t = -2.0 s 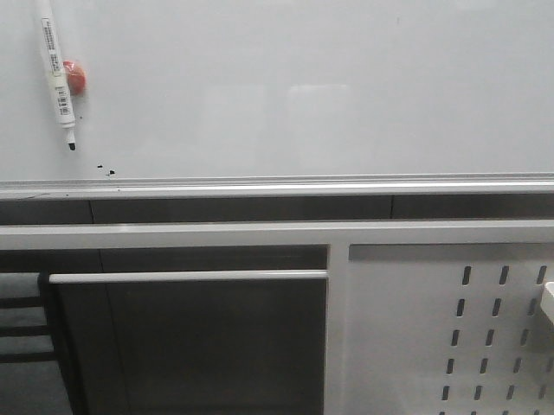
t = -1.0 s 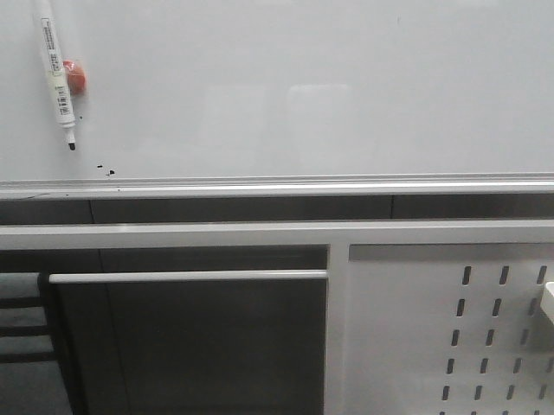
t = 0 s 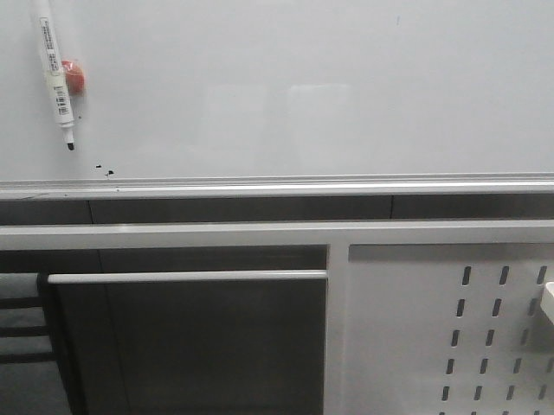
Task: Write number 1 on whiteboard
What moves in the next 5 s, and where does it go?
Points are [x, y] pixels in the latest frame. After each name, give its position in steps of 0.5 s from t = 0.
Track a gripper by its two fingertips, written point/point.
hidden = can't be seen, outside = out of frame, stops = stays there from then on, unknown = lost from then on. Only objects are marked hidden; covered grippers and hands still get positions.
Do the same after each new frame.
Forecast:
robot's left gripper: outside outside outside outside outside outside outside [42, 135]/[80, 137] [49, 102]/[87, 105] [49, 78]/[88, 79] [51, 106]/[89, 104]

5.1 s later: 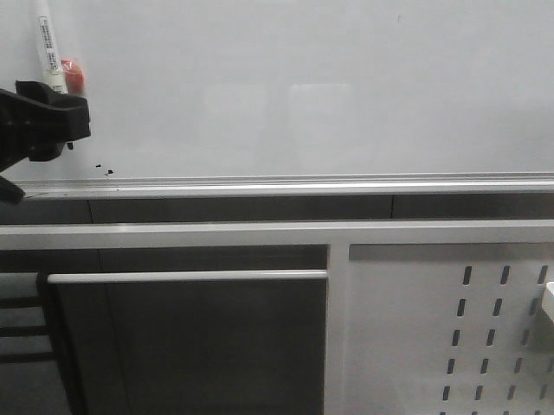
white marker with red magnet: [57, 66] [57, 66] [57, 66] [61, 69] [65, 72] [64, 70] [71, 84] [89, 129] [117, 153] [144, 178] [168, 188]
robot's left gripper: [57, 114]/[95, 113] [63, 109]/[94, 107] [75, 118]/[97, 117] [89, 126]/[98, 126] [99, 134]/[108, 135] [104, 140]/[112, 141] [101, 155]/[109, 157] [119, 215]/[126, 219] [146, 249]/[152, 255] [159, 300]/[164, 308] [181, 292]/[185, 300]
robot's right gripper: outside outside outside outside outside outside outside outside outside [497, 122]/[497, 122] [381, 131]/[413, 131]

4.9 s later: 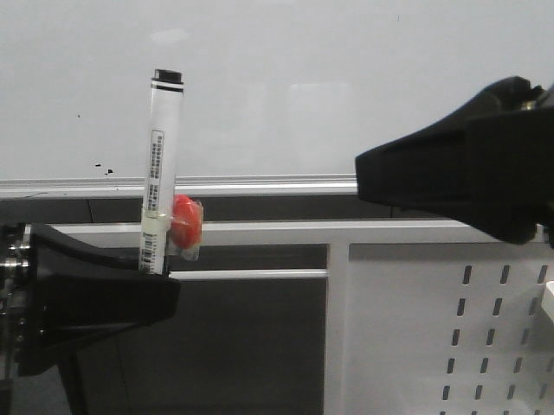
white marker with red magnet: [162, 192] [190, 173] [203, 157] [211, 160] [233, 152] [234, 155] [236, 159] [228, 154] [224, 155] [222, 159] [215, 157]
robot's left gripper: [179, 288]/[183, 296] [211, 259]/[214, 267] [219, 250]/[222, 258] [222, 258]/[225, 267] [252, 257]/[255, 267] [252, 258]/[255, 268] [252, 264]/[254, 274] [243, 228]/[260, 266] [241, 229]/[259, 269] [241, 230]/[259, 269] [218, 223]/[234, 258]
robot's right gripper: [388, 147]/[412, 147] [352, 105]/[388, 107] [306, 88]/[344, 89] [281, 59]/[322, 64] [238, 54]/[282, 60] [232, 47]/[275, 54] [252, 59]/[269, 61] [249, 51]/[266, 53] [243, 51]/[260, 53] [247, 56]/[264, 57] [247, 60]/[264, 61]

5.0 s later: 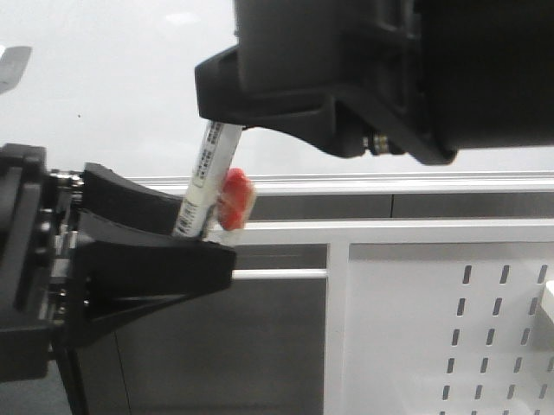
white marker with red magnet: [215, 157] [205, 150] [205, 154] [231, 124] [254, 100] [263, 101] [264, 117] [261, 110] [265, 91] [275, 77] [274, 62]
robot's left gripper: [218, 223]/[234, 258] [170, 228]/[186, 257] [162, 224]/[189, 265] [166, 203]/[187, 253] [148, 235]/[169, 282] [139, 219]/[167, 255] [136, 214]/[165, 247] [131, 208]/[163, 237] [132, 208]/[161, 234] [129, 204]/[159, 230] [126, 202]/[157, 228]
robot's right gripper: [247, 60]/[264, 61] [246, 71]/[262, 69] [244, 71]/[260, 69] [279, 49]/[294, 47] [282, 33]/[293, 23] [284, 83]/[290, 67] [271, 111]/[273, 93] [282, 98]/[282, 80] [290, 60]/[290, 40] [296, 65]/[296, 45] [304, 46]/[305, 26]

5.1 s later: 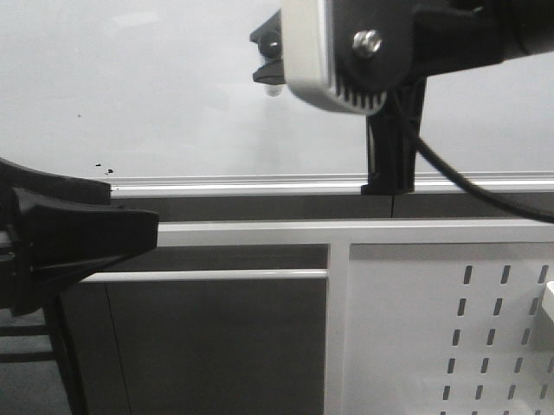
white marker with red magnet: [274, 59] [280, 51] [284, 96] [287, 136] [285, 141] [276, 87] [284, 46] [296, 75] [299, 137] [298, 142] [284, 146]
robot's right gripper: [300, 51]/[300, 32] [308, 42]/[309, 23] [305, 85]/[306, 68] [304, 135]/[305, 120] [305, 136]/[305, 121] [296, 75]/[298, 57] [300, 32]/[302, 12] [322, 38]/[323, 19] [321, 116]/[322, 100] [318, 143]/[319, 128] [307, 97]/[311, 79]

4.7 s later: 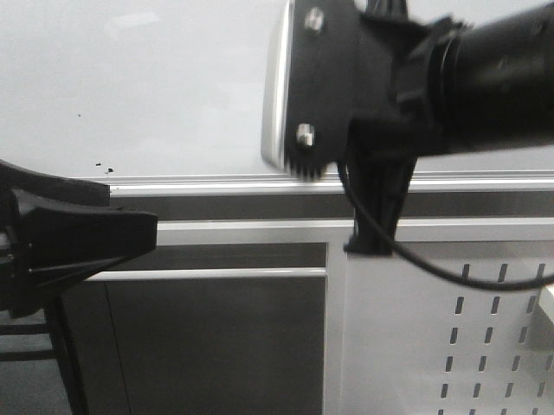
white marker with red magnet: [296, 132] [276, 155] [255, 177] [232, 133] [240, 121] [247, 149] [249, 173] [246, 178] [240, 180] [232, 167] [225, 160]
robot's left gripper: [125, 204]/[156, 229] [131, 213]/[159, 243] [144, 234]/[165, 277] [148, 236]/[165, 294] [150, 238]/[165, 303] [176, 227]/[189, 297] [206, 211]/[212, 258] [232, 211]/[234, 260] [232, 218]/[233, 266] [232, 220]/[233, 268] [232, 226]/[233, 260]
robot's right gripper: [319, 122]/[321, 107] [299, 109]/[304, 89] [269, 152]/[275, 131] [256, 75]/[269, 58] [285, 56]/[302, 48] [285, 102]/[301, 95] [291, 103]/[306, 95] [275, 112]/[289, 102] [270, 110]/[284, 101] [265, 102]/[279, 92] [254, 88]/[269, 79]

